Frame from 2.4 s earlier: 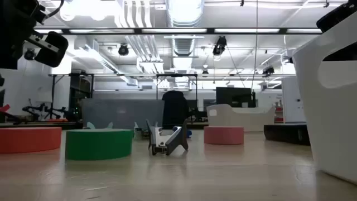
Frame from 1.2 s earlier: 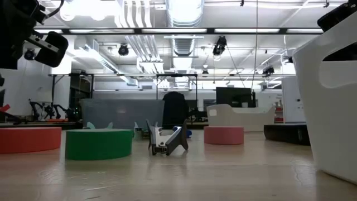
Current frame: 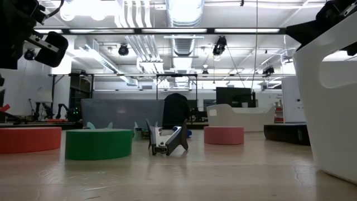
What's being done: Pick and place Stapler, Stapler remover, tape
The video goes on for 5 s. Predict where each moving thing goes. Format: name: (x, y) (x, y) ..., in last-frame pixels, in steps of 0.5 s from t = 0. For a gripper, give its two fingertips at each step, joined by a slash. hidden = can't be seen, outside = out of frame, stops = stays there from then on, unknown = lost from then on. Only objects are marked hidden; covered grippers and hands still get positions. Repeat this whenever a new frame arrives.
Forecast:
pink tape roll: (224, 135) (224, 135) (224, 135) (224, 135) (224, 135) (224, 135) (223, 133) (221, 129) (208, 116) (169, 87) (144, 74)
robot's right gripper: (284, 32)/(284, 32) (272, 48)/(272, 48) (259, 78)/(259, 78) (221, 77)/(223, 81) (213, 105)/(219, 106) (219, 125)/(223, 123) (228, 130)/(230, 127) (229, 136)/(230, 135) (212, 122)/(212, 122) (159, 79)/(161, 79) (152, 80)/(155, 81)

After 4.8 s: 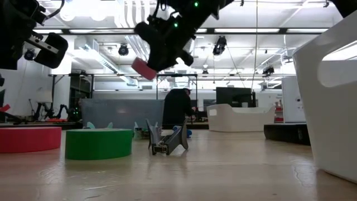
pink tape roll: (144, 69) (145, 83) (146, 91) hidden hidden hidden hidden hidden hidden hidden hidden
black stapler: (292, 135) (292, 135) (292, 135) (292, 135) (292, 135) (292, 135) (292, 135) (291, 135) (287, 131) (272, 113) (256, 95)
robot's right gripper: (149, 76)/(151, 76) (150, 91)/(153, 91) (149, 96)/(155, 97) (145, 84)/(155, 86) (179, 90)/(187, 91) (250, 94)/(258, 89) (275, 91)/(284, 85) (291, 119)/(304, 117) (292, 125)/(300, 124) (296, 128)/(297, 127) (254, 94)/(255, 94)

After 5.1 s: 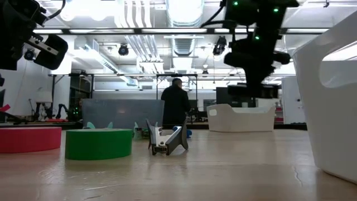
black stapler: (253, 92) (252, 101) (250, 110) hidden hidden hidden hidden hidden hidden hidden hidden
small blue stapler: (182, 132) (182, 132) (182, 132) (182, 132) (182, 132) (182, 132) (182, 132) (186, 132) (189, 132) stops
robot's right gripper: (249, 89)/(251, 88) (246, 95)/(248, 95) (248, 111)/(249, 110) (249, 121)/(251, 120) (243, 113)/(249, 110) (203, 88)/(207, 89) (179, 97)/(181, 96) (179, 128)/(180, 125) (178, 118)/(179, 116) (193, 126)/(196, 123) (199, 133)/(202, 131)

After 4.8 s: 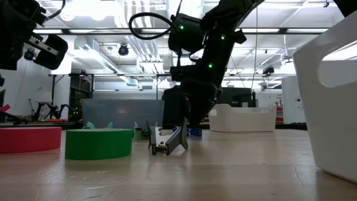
small blue stapler: (190, 132) (191, 132) (193, 121) (210, 105) (235, 96) (245, 106) (247, 113) hidden hidden hidden hidden
robot's right gripper: (195, 128)/(198, 126) (199, 133)/(200, 132) (201, 129)/(201, 129) (226, 85)/(226, 85) (242, 95)/(242, 95) (256, 105)/(257, 105) (256, 111)/(256, 111) (251, 111)/(256, 109) (231, 101)/(237, 99) (228, 96)/(233, 94) (257, 87)/(260, 85)

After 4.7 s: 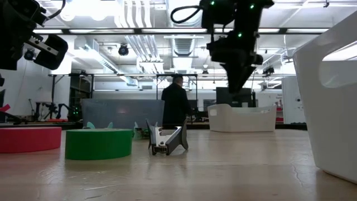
robot's right gripper: (235, 93)/(239, 91) (264, 82)/(266, 81) (289, 75)/(287, 75) (276, 78)/(272, 75) (280, 79)/(279, 79) (266, 71)/(267, 71) (260, 78)/(261, 78) (250, 82)/(251, 83) (237, 87)/(239, 88) (238, 93)/(239, 93) (243, 97)/(246, 97)

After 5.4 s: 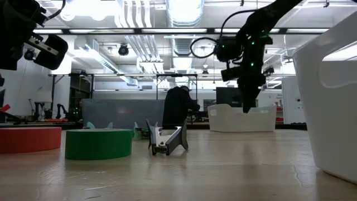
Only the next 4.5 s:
white plastic basket: (242, 118) (243, 118) (244, 110) (231, 97) (219, 88) (216, 86) (223, 82) (234, 90) (239, 105) (231, 107)
robot's right gripper: (247, 113)/(246, 112) (254, 126)/(253, 125) (254, 118)/(254, 118) (247, 103)/(247, 103) (238, 97)/(238, 97) (234, 90)/(234, 90) (231, 83)/(231, 83) (240, 99)/(240, 99) (229, 113)/(229, 113) (215, 121)/(215, 121)

